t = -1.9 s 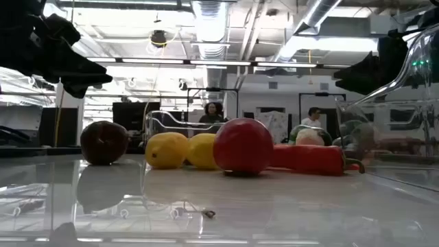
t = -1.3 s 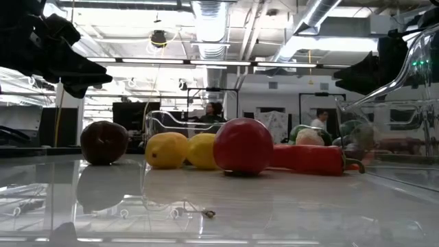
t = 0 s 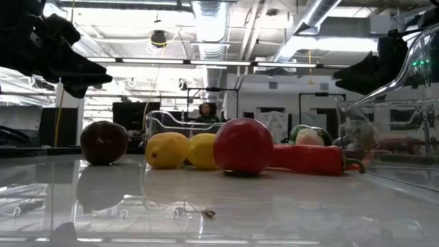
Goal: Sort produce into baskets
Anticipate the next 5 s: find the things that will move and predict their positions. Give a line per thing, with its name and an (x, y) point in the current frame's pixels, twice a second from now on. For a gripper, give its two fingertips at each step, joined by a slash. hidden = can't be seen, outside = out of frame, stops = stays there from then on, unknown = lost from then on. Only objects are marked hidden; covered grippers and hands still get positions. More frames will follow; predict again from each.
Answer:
dark red apple: (104, 143) (104, 143) (104, 143) (104, 143) (104, 143) (104, 143) (104, 143) (105, 142) (127, 136) (155, 127) (182, 119)
robot's left gripper: (110, 81)/(105, 75) (110, 81)/(105, 75) (113, 85)/(112, 76) (114, 80)/(112, 71) (109, 41)/(101, 32) (125, 87)/(110, 74) (129, 108)/(113, 104) (123, 140)/(100, 141) (130, 138)/(114, 147) (182, 69)/(188, 72) (187, 85)/(194, 88)
robot's right gripper: (334, 76)/(336, 84) (334, 76)/(336, 84) (334, 76)/(336, 84) (335, 60)/(337, 72) (336, 45)/(336, 58) (319, 36)/(319, 52) (305, 48)/(307, 64) (299, 60)/(302, 74) (298, 62)/(301, 76) (293, 62)/(296, 76) (293, 60)/(295, 75)

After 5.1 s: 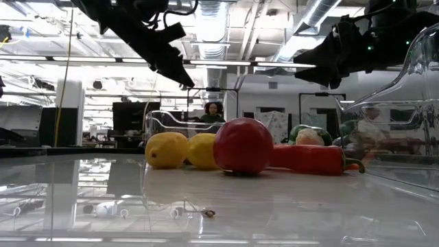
green lime: hidden hidden hidden hidden hidden (218, 109) (199, 102) hidden hidden hidden hidden
robot's left gripper: (186, 84)/(193, 88) (203, 102)/(201, 103) (224, 126)/(219, 135) (221, 141)/(213, 152) (218, 146)/(213, 151) (217, 91)/(217, 94) (197, 97)/(201, 102) (234, 102)/(236, 103) (246, 140)/(253, 143) (245, 151)/(250, 155) (243, 148)/(244, 149)

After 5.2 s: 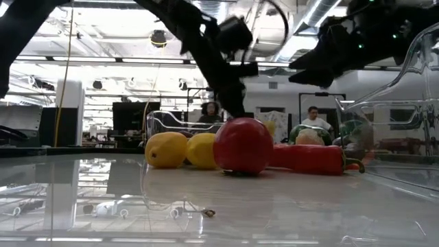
yellow corn cob: (257, 136) hidden hidden hidden hidden (252, 127) (272, 105) (278, 101) (283, 99) (302, 85) (359, 83)
robot's left gripper: (246, 126)/(247, 126) (253, 101)/(253, 101) (256, 127)/(258, 130) (250, 147)/(253, 153) (246, 155)/(246, 157) (252, 123)/(252, 125) (278, 106)/(279, 108) (283, 100)/(285, 102) (282, 97)/(285, 102) (267, 75)/(271, 73) (227, 59)/(230, 55)
robot's right gripper: (288, 68)/(288, 81) (288, 78)/(289, 88) (283, 100)/(285, 106) (281, 97)/(283, 103) (282, 95)/(284, 101) (287, 84)/(289, 91) (290, 91)/(291, 94) (293, 94)/(292, 96) (294, 97)/(294, 98) (307, 80)/(303, 83) (390, 35)/(375, 50)

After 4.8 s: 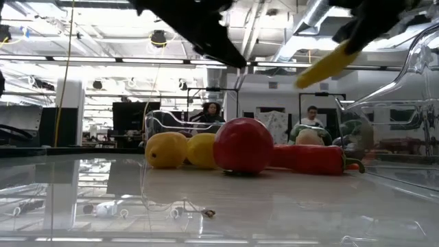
dark red apple: (181, 143) (181, 143) (181, 143) (181, 143) (181, 143) (183, 143) (187, 143) (191, 143) (192, 143) (192, 143) hidden
yellow corn cob: (328, 65) (404, 111) (424, 144) (425, 156) stops
orange-yellow lemon: (167, 150) (167, 150) (167, 150) (167, 150) (162, 150) (162, 148) (169, 146) (175, 144) (187, 146) (185, 146) hidden
robot's left gripper: (240, 66)/(245, 66) (217, 74)/(218, 69) (199, 121)/(193, 119) (176, 133)/(181, 127) (161, 162)/(167, 166) (166, 148)/(166, 155) (189, 93)/(194, 100) (184, 97)/(191, 107) (205, 107)/(198, 108) (209, 137)/(202, 142) (194, 152)/(188, 161)
robot's right gripper: (346, 54)/(336, 63) (425, 39)/(404, 60) (389, 40)/(372, 58) (338, 40)/(334, 47) (321, 34)/(318, 40) (323, 37)/(320, 42) (313, 35)/(312, 41) (308, 47)/(306, 50) (307, 43)/(306, 47) (303, 40)/(301, 44) (302, 41)/(301, 46)

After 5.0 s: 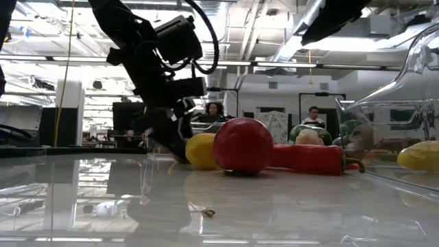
green-brown kiwi: (188, 153) (190, 114) (181, 112) (167, 145) stops
small red fruit: hidden hidden hidden hidden hidden hidden hidden hidden (196, 114) (182, 135) (176, 139)
robot's left gripper: (194, 152)/(188, 161) (208, 109)/(207, 114) (189, 100)/(195, 107) (205, 106)/(202, 112) (202, 142)/(200, 148) (197, 148)/(192, 155) (195, 158)/(189, 165) (197, 149)/(195, 152) (196, 100)/(197, 104) (202, 100)/(202, 102) (216, 119)/(215, 114)
robot's right gripper: (302, 41)/(301, 46) (301, 41)/(300, 45) (300, 39)/(299, 44) (296, 38)/(296, 43) (291, 38)/(291, 45) stops

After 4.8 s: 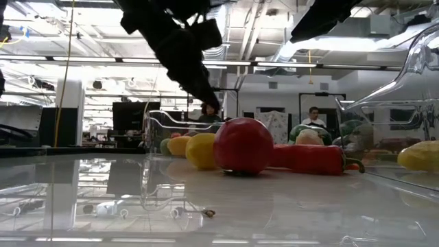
yellow lemon: (205, 151) (205, 151) (197, 150) (190, 132) (182, 102) (167, 134) (164, 144) stops
robot's left gripper: (218, 109)/(215, 104) (211, 119)/(217, 113) (205, 156)/(211, 158) (195, 151)/(196, 154) (192, 94)/(196, 97) (186, 100)/(193, 105) (217, 96)/(223, 92) (239, 131)/(249, 128) (244, 164)/(254, 166) (247, 163)/(249, 164) (277, 87)/(281, 85)
robot's right gripper: (291, 36)/(290, 43) (289, 34)/(288, 41) (290, 35)/(288, 41) (289, 36)/(288, 41) (286, 33)/(286, 39) (287, 31)/(287, 39) (282, 27)/(283, 35) (280, 35)/(280, 42) (286, 29)/(286, 37) (290, 34)/(289, 41) (301, 13)/(301, 23)

